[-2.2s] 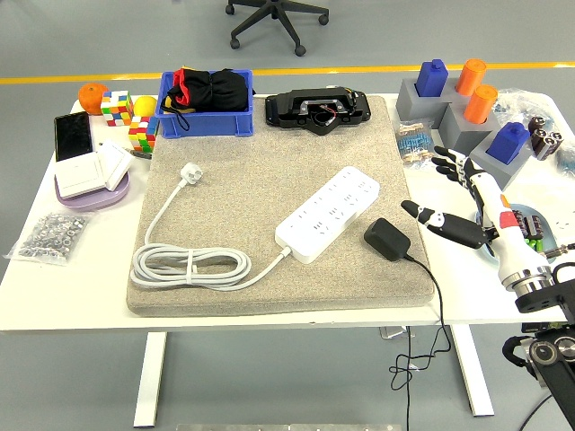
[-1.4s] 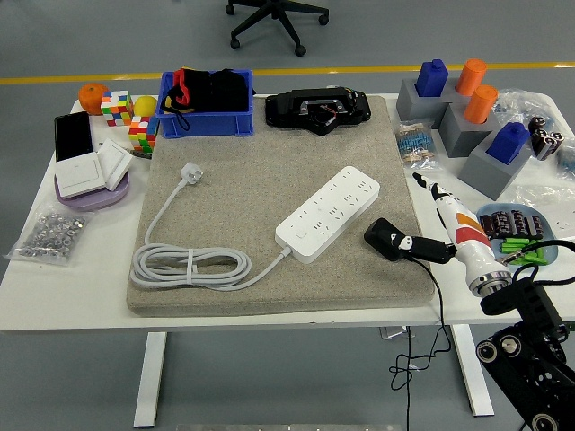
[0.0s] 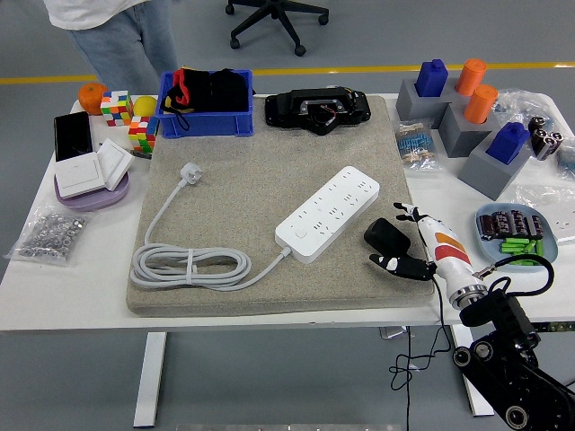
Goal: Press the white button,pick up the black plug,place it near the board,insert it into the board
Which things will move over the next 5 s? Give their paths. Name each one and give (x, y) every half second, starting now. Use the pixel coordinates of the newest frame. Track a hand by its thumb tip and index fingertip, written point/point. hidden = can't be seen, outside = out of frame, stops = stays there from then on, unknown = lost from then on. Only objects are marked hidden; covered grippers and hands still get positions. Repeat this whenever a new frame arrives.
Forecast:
right robot hand: (370, 257)/(394, 205) (375, 259)/(392, 208) (381, 259)/(390, 210) (380, 256)/(388, 212) (379, 256)/(385, 216) (370, 257)/(381, 210) (352, 250)/(375, 190) (314, 254)/(317, 198) (315, 273)/(303, 243) (319, 280)/(307, 251) (318, 273)/(305, 246)
human hand (with watch) on the right: outside outside (320, 90)/(330, 106) (335, 125)/(353, 144) (348, 146)/(367, 166) (347, 147)/(372, 171) (344, 146)/(371, 171) (338, 159)/(377, 182) (326, 179)/(378, 200) stops
human hand on the left: outside outside outside outside outside outside outside outside (124, 28)/(103, 36) (176, 97)/(146, 95) (176, 97)/(146, 95)

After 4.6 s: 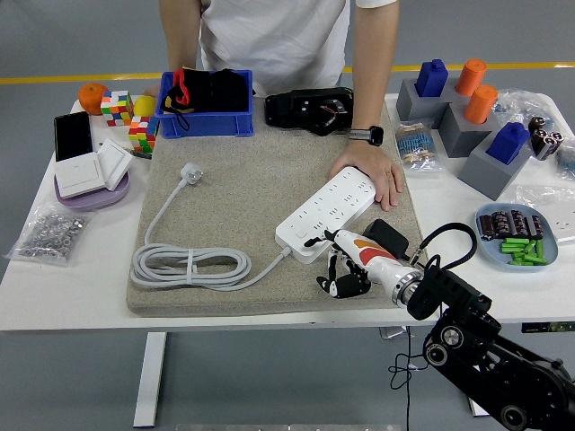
right robot hand: (318, 278)/(305, 245) (318, 272)/(305, 246) (317, 266)/(304, 240) (315, 265)/(302, 233) (317, 265)/(303, 235) (318, 267)/(303, 235) (315, 249)/(302, 216) (318, 231)/(309, 196) (332, 244)/(343, 189) (352, 249)/(371, 194) (366, 252)/(382, 201)

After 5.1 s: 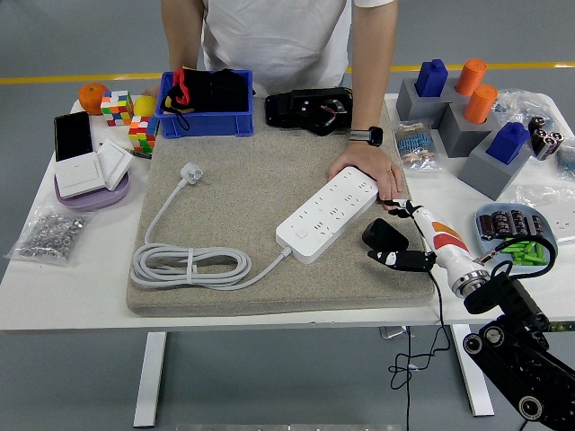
black power adapter plug: (385, 239) (385, 239) (385, 239) (385, 239) (385, 236) (383, 225) (374, 207) (364, 198) (363, 195) (365, 197) (365, 201)
right robot hand: (368, 253)/(384, 202) (369, 260)/(382, 210) (370, 255)/(379, 213) (371, 251)/(377, 217) (372, 248)/(378, 215) (371, 236)/(377, 203) (362, 220)/(368, 185) (353, 210)/(358, 176) (351, 207)/(357, 174) (353, 209)/(358, 176) (354, 212)/(359, 180)
human hand on the left: (176, 97)/(146, 95) (176, 97)/(146, 95) (186, 94)/(166, 100) (194, 90)/(181, 101) stops

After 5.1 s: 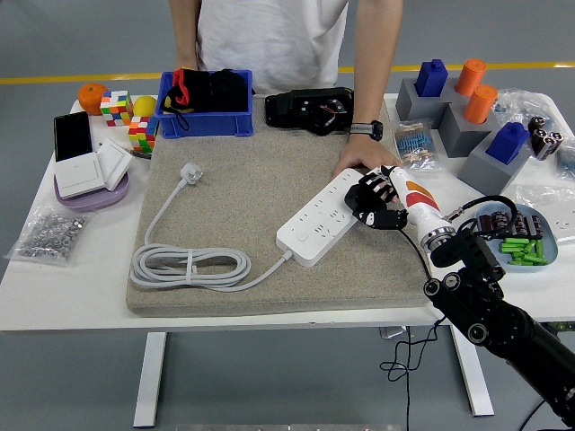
right robot hand: (354, 213)/(359, 181) (353, 215)/(358, 183) (351, 215)/(356, 183) (348, 218)/(356, 175) (343, 216)/(356, 164) (360, 212)/(370, 154) (352, 232)/(369, 182) (344, 238)/(366, 189) (343, 237)/(366, 187) (349, 234)/(369, 187) (344, 230)/(364, 185)

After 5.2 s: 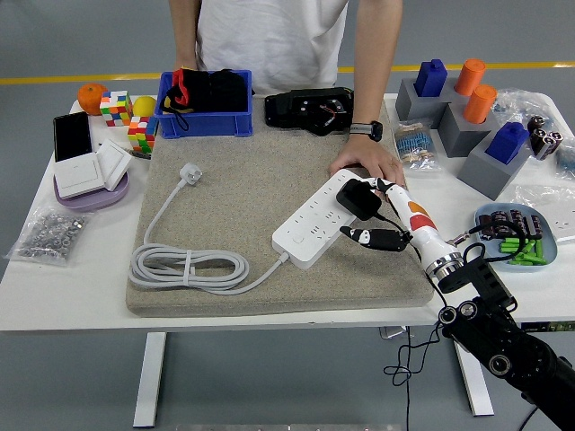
right robot hand: (341, 229)/(362, 183) (332, 226)/(356, 179) (337, 228)/(360, 181) (330, 230)/(353, 182) (332, 222)/(345, 172) (363, 202)/(371, 150) (415, 202)/(440, 153) (450, 209)/(483, 164) (466, 208)/(503, 167) (474, 209)/(512, 170) (477, 208)/(516, 170)
human hand (with watch) on the right: (330, 175)/(379, 194) (330, 175)/(379, 194) (330, 175)/(379, 194) (328, 174)/(376, 193) (327, 177)/(375, 195) (326, 182)/(376, 201) (333, 171)/(378, 190) (298, 110)/(325, 118) (133, 57)/(131, 60) outside outside
human hand on the left: (197, 89)/(184, 101) (197, 89)/(184, 101) (197, 89)/(184, 101) (197, 89)/(184, 101) (197, 89)/(185, 100) (198, 82)/(187, 92) (188, 52)/(177, 61) (127, 17)/(115, 24) (59, 9)/(49, 13) outside outside

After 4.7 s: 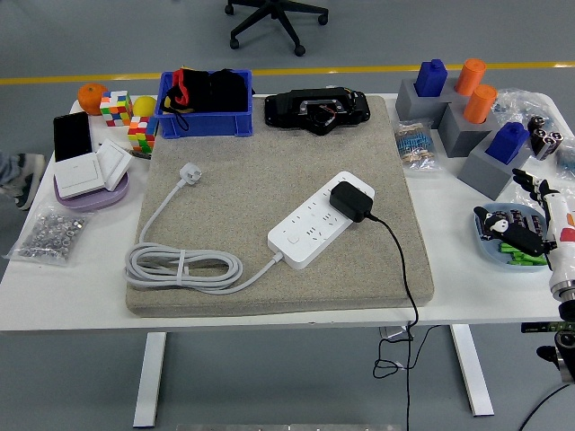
right robot hand: (475, 209)/(513, 171) (479, 207)/(517, 169) (480, 206)/(518, 169) (481, 209)/(518, 172) (481, 213)/(515, 177) (485, 210)/(518, 175) (492, 200)/(526, 165) (496, 195)/(530, 159) (510, 191)/(547, 157) (515, 191)/(554, 158) (517, 192)/(555, 160)

